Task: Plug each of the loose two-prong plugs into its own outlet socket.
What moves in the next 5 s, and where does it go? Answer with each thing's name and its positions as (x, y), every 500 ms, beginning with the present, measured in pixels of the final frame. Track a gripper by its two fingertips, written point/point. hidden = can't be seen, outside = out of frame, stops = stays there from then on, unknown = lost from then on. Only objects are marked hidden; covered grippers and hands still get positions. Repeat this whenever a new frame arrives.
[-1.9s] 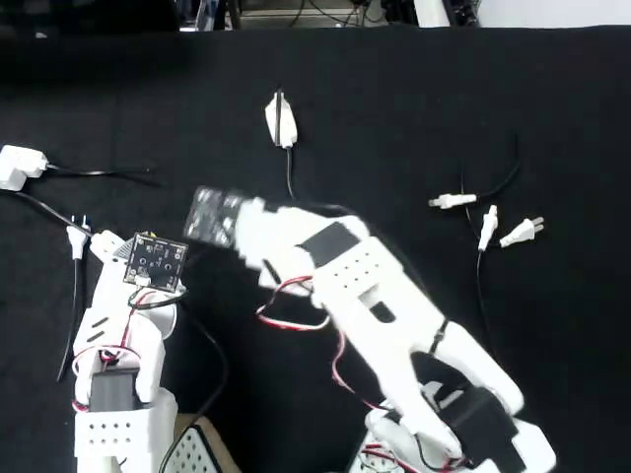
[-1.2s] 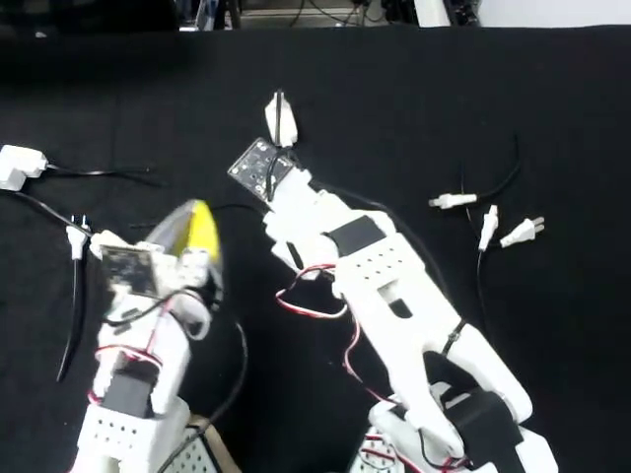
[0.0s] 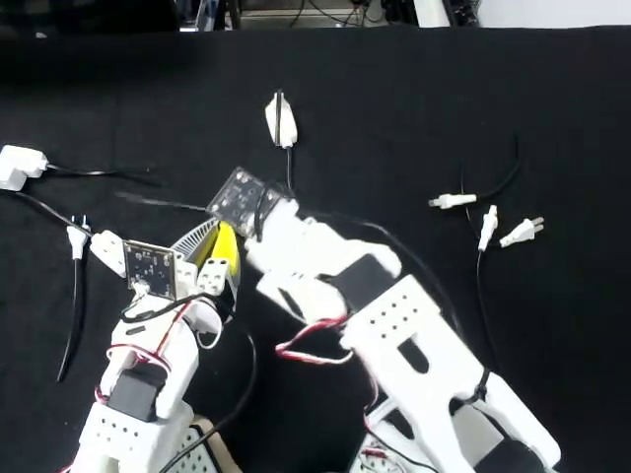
white outlet socket with black cord: (252, 223) (205, 274) hidden hidden (340, 299) (314, 261) (282, 227) (270, 217) stops
left gripper: (216, 219)/(223, 221) (208, 217)/(235, 212) (211, 212)/(243, 215) (213, 223)/(227, 223) (149, 216)/(165, 211) (136, 216)/(152, 210) (136, 216)/(152, 210) (136, 216)/(152, 210) (136, 216)/(154, 210) (112, 226)/(130, 222) (95, 245)/(113, 243)
right gripper: (258, 238)/(271, 222) (216, 276)/(226, 258) (237, 282)/(248, 264) (276, 275)/(288, 258) (345, 295)/(359, 279) (305, 258)/(324, 245) (267, 229)/(293, 213) (315, 202)/(344, 190) (415, 167)/(443, 165) (416, 196)/(445, 194) (404, 227)/(432, 223)

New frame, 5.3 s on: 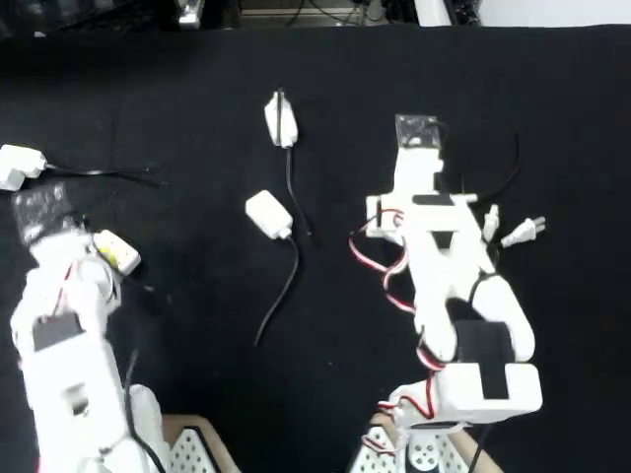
white two-prong plug with black cord: (488, 229) hidden hidden hidden hidden hidden (285, 294) stops
left gripper: (95, 260)/(115, 261) (235, 225)/(256, 228) (251, 237)/(273, 243) (238, 247)/(260, 253) (225, 257)/(248, 262) (216, 267)/(239, 272) (225, 274)/(248, 280) (256, 290)/(274, 302) (275, 300)/(290, 318) (277, 300)/(296, 310) (282, 300)/(305, 293)
right gripper: (407, 234)/(435, 230) (479, 214)/(506, 220) (476, 230)/(497, 235) (424, 249)/(441, 249) (372, 269)/(386, 263) (330, 287)/(341, 276) (327, 296)/(343, 280) (346, 294)/(365, 278) (362, 283)/(383, 270) stops

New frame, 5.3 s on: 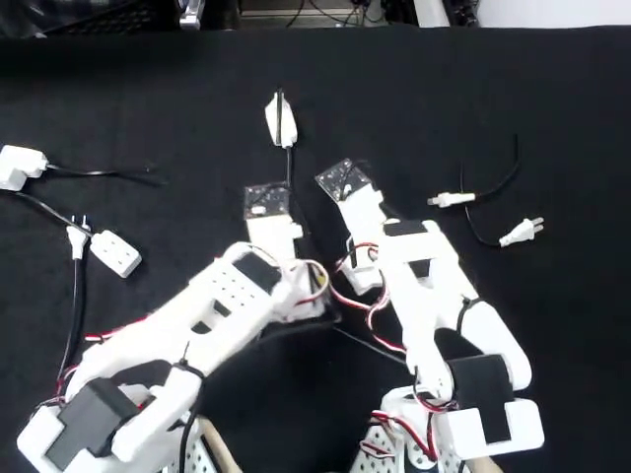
white two-prong plug with black cord: (285, 294) (285, 294) (285, 294) (275, 295) (282, 280) (292, 270) (296, 263) (281, 265) (248, 284) hidden hidden
left gripper: (284, 301)/(311, 283) (273, 303)/(300, 268) (273, 303)/(299, 271) (267, 298)/(283, 284) (274, 280)/(286, 270) (300, 273)/(307, 263) (317, 267)/(320, 257) (312, 263)/(312, 252) (302, 266)/(299, 255) (272, 280)/(282, 268) (243, 294)/(265, 280)
right gripper: (364, 279)/(385, 267) (364, 279)/(385, 267) (364, 279)/(385, 267) (364, 279)/(385, 267) (379, 267)/(400, 257) (360, 266)/(382, 256) (342, 269)/(364, 259) (337, 273)/(359, 262) (331, 274)/(353, 263) (347, 270)/(369, 261) (363, 267)/(385, 259)

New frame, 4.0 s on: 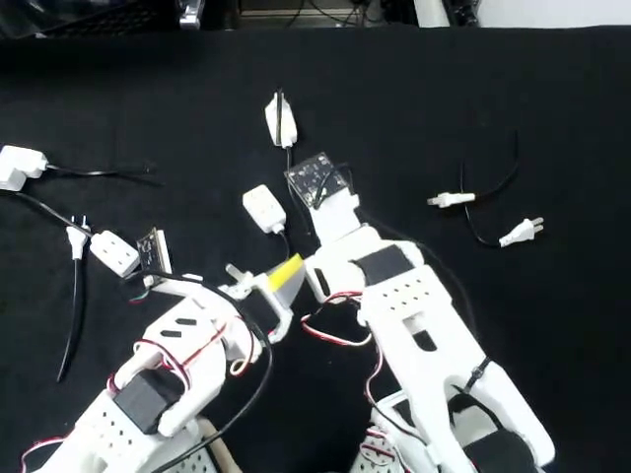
white two-prong plug with black cord: (248, 284) hidden hidden hidden hidden (226, 290) stops
left gripper: (302, 266)/(299, 255) (272, 280)/(282, 268) (243, 294)/(265, 280) (212, 315)/(256, 295) (190, 350)/(277, 316) (203, 333)/(292, 299) (203, 311)/(277, 281) (202, 300)/(250, 283) (208, 303)/(250, 291) (209, 304)/(252, 292) (207, 299)/(240, 288)
right gripper: (331, 274)/(353, 263) (347, 270)/(369, 261) (363, 267)/(385, 259) (375, 264)/(398, 257) (374, 262)/(397, 255) stops

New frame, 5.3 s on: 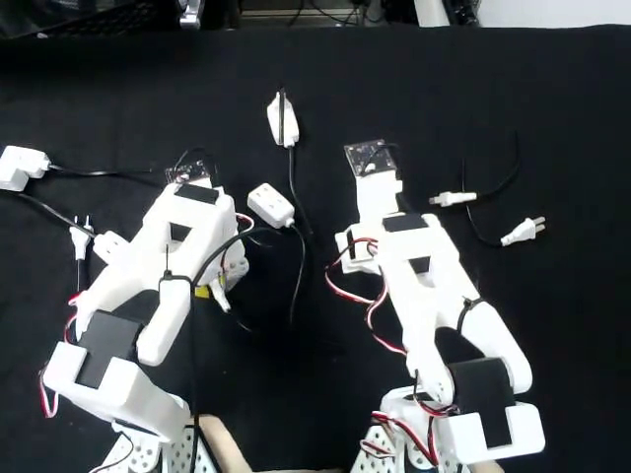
white two-prong plug with black cord: (219, 293) (237, 292) (231, 270) hidden hidden (285, 269) (284, 270) (284, 273) (286, 278) stops
left gripper: (207, 294)/(225, 286) (229, 288)/(244, 282) (251, 257)/(262, 260) (288, 251)/(296, 261) (290, 252)/(300, 262) (293, 253)/(304, 264) (292, 252)/(302, 270) (294, 254)/(302, 276) (295, 258)/(305, 279) stops
right gripper: (370, 264)/(392, 257) (370, 264)/(392, 257) (405, 248)/(428, 245) (419, 232)/(443, 232) (386, 230)/(410, 226) (354, 227)/(378, 220) (325, 258)/(347, 246) (313, 265)/(333, 252) (314, 259)/(335, 247) (318, 260)/(338, 248) (321, 261)/(342, 249)

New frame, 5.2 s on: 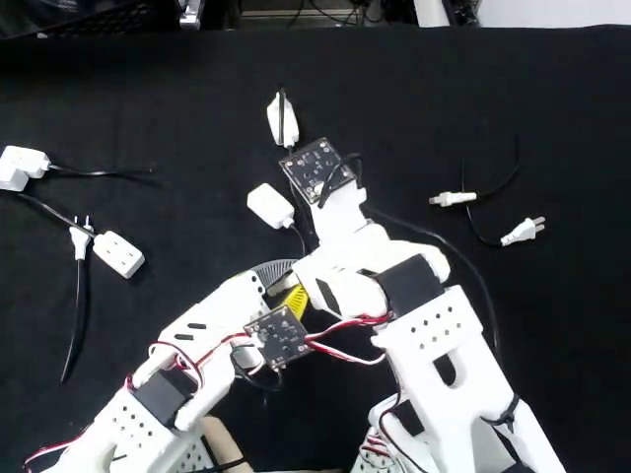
white two-prong plug with black cord: (286, 282) (286, 280) (286, 278) (293, 279) (293, 279) (293, 280) (292, 278) (287, 274) (283, 275) (280, 273) (277, 271)
left gripper: (299, 260)/(308, 280) (297, 260)/(307, 277) (293, 259)/(305, 273) (301, 260)/(314, 274) (301, 258)/(313, 275) (301, 260)/(313, 277) (298, 260)/(310, 275) (292, 259)/(304, 272) (288, 260)/(300, 272) (284, 259)/(297, 271) (281, 257)/(295, 269)
right gripper: (322, 261)/(343, 249) (326, 260)/(347, 248) (330, 257)/(352, 246) (339, 252)/(361, 242) (332, 258)/(354, 246) (330, 257)/(352, 246) (329, 254)/(351, 243) (325, 250)/(347, 239) (320, 248)/(342, 237) stops

